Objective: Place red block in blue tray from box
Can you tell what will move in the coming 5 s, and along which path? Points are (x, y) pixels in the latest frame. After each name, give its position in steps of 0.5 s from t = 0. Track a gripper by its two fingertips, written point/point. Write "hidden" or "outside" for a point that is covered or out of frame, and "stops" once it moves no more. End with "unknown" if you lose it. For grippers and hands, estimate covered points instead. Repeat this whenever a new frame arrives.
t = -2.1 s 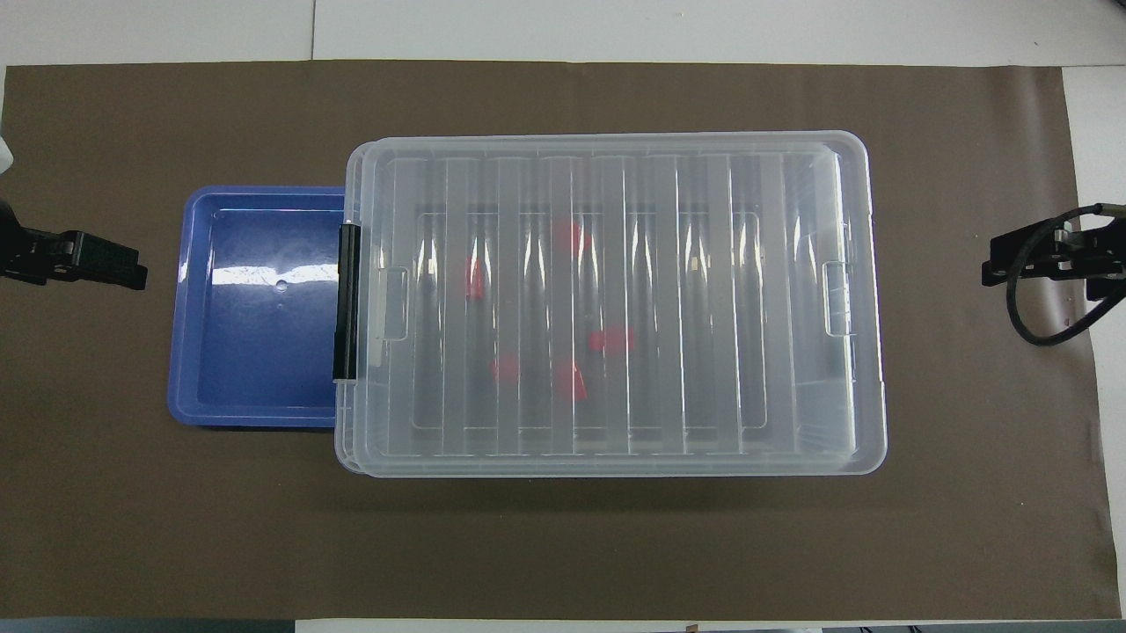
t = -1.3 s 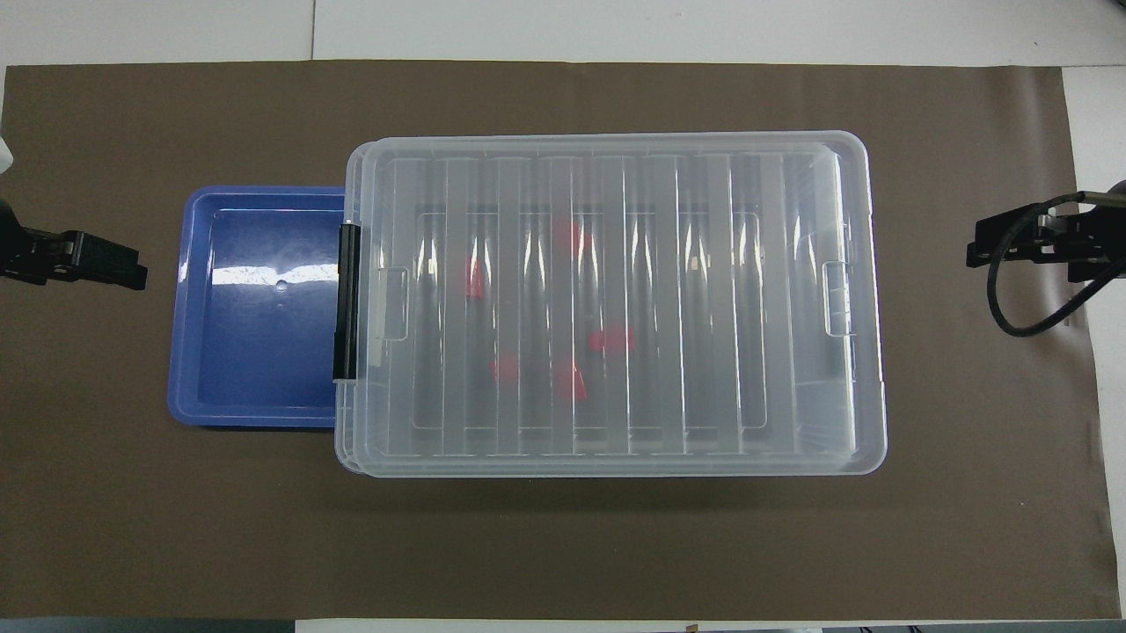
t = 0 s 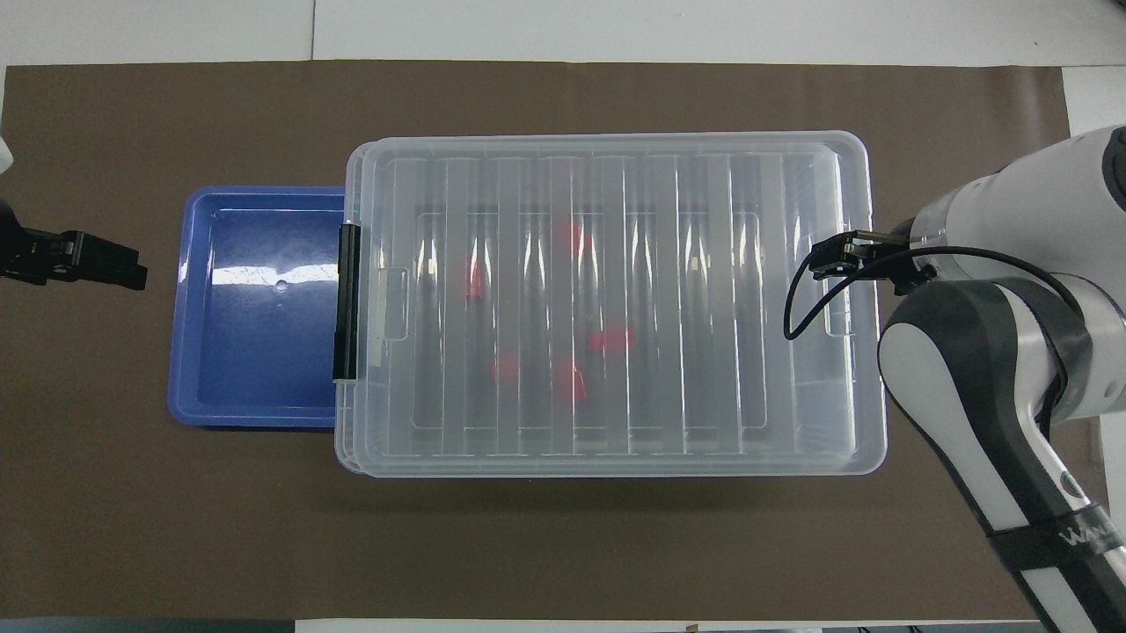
clear plastic lid: (619, 304) (631, 304) (654, 306) (667, 306) (708, 306) (740, 308) (771, 308) (781, 308) (792, 308) stops
robot's left gripper: (129, 274)/(35, 271) (129, 274)/(35, 271) (129, 274)/(35, 271) (129, 274)/(35, 271) (129, 274)/(35, 271) (129, 274)/(35, 271) (151, 272)/(57, 266) (342, 270)/(252, 266) (458, 286)/(386, 285) (476, 280)/(412, 282) (492, 280)/(433, 281)
robot's right gripper: (895, 282)/(821, 268) (908, 287)/(835, 280) (944, 288)/(871, 286) (975, 285)/(902, 286) (1015, 285)/(942, 288) (1049, 287)/(976, 292) (1081, 289)/(1007, 295) (1096, 291)/(1022, 299) (1102, 291)/(1028, 299) (1113, 280)/(1037, 289) (1116, 256)/(1031, 264)

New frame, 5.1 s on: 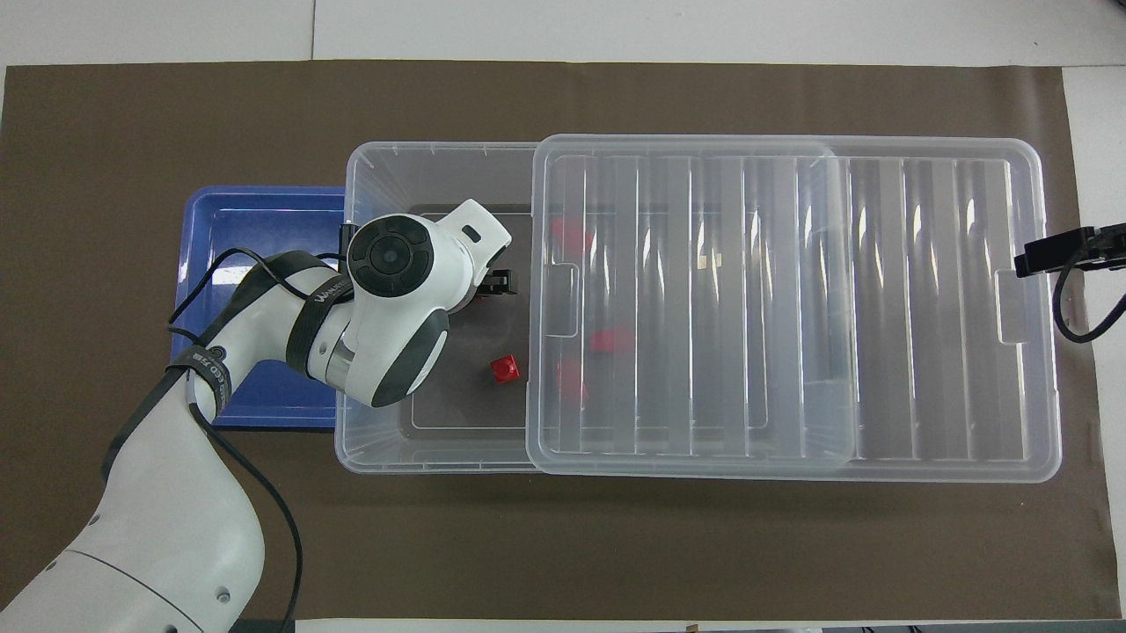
clear plastic lid: (792, 308) (792, 308) (792, 308) (792, 308) (792, 308) (792, 308) (792, 308) (792, 308) (777, 307) (732, 304) (684, 302)
red block: hidden (470, 275) (446, 272) (362, 279) (265, 281) (258, 282) (270, 284) stops
robot's left gripper: (494, 279)/(435, 281) (479, 276)/(457, 277) (453, 262)/(428, 264) (368, 279)/(339, 281) (265, 283)/(238, 282) (272, 284)/(249, 282) (274, 285)/(246, 284) (268, 281)/(202, 280) (202, 254)/(119, 252) (148, 246)/(51, 245) (163, 271)/(70, 271)
robot's right gripper: (1111, 258)/(1024, 264) (1090, 310)/(993, 311) (1088, 294)/(992, 292) (1095, 288)/(998, 284) (1110, 280)/(1019, 283) outside/(1114, 303) (1111, 304)/(1110, 304) (1080, 300)/(1079, 300) (1032, 296)/(1031, 296) (988, 289)/(988, 289) (919, 285)/(918, 285)

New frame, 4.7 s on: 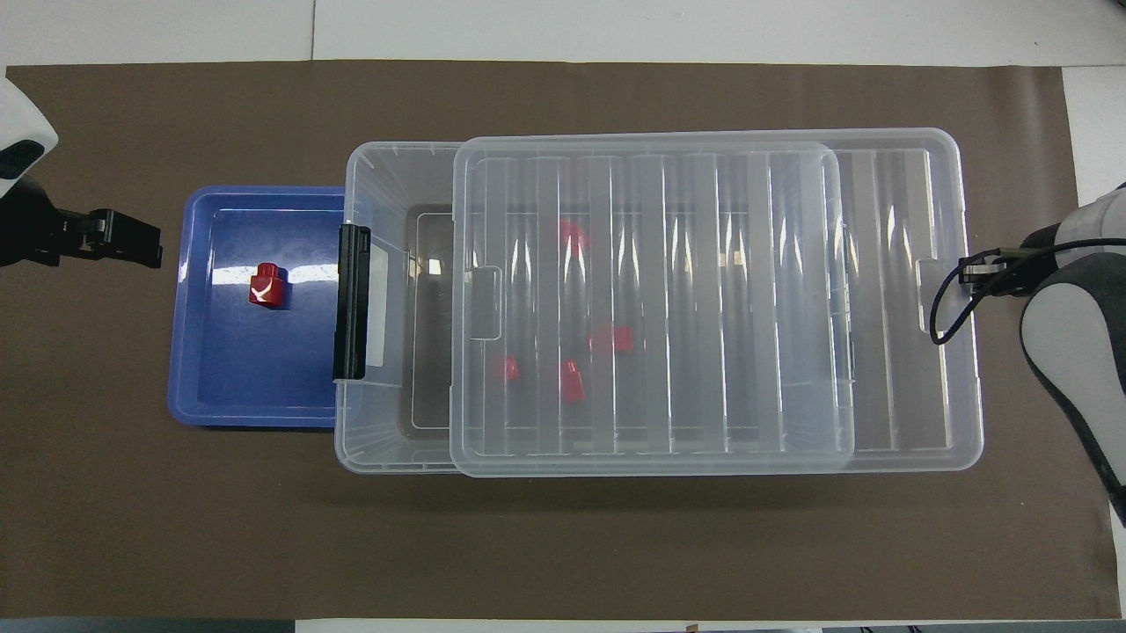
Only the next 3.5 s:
clear plastic lid: (714, 302) (669, 302) (633, 302) (620, 304) stops
robot's left gripper: (144, 253)/(47, 252) (163, 270)/(71, 271) (133, 270)/(40, 270) (130, 269)/(35, 269) (134, 270)/(39, 269) (127, 270)/(31, 270) stops
robot's right gripper: (967, 286)/(966, 286) (908, 285)/(907, 285) (890, 286)/(890, 286) (872, 288)/(872, 288) (873, 288)/(872, 288) (911, 284)/(910, 284) (1033, 288)/(1030, 288) (1099, 284)/(1024, 279)

